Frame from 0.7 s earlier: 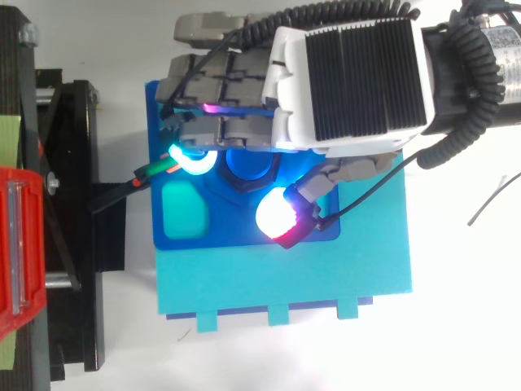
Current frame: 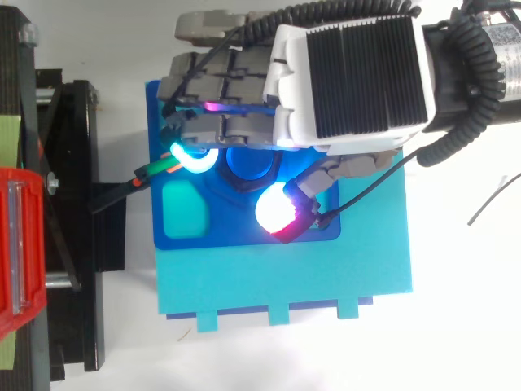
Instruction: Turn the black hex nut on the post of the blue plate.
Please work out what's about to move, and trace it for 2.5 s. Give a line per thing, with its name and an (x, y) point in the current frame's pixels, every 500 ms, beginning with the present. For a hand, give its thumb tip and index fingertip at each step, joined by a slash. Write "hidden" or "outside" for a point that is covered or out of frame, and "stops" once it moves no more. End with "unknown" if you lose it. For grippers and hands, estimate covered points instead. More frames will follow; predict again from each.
five-fingered robot hand: (271, 209)/(199, 159) (273, 219)/(194, 163) (275, 229)/(189, 166) (293, 231)/(201, 161) (339, 225)/(243, 145) (407, 237)/(308, 138)

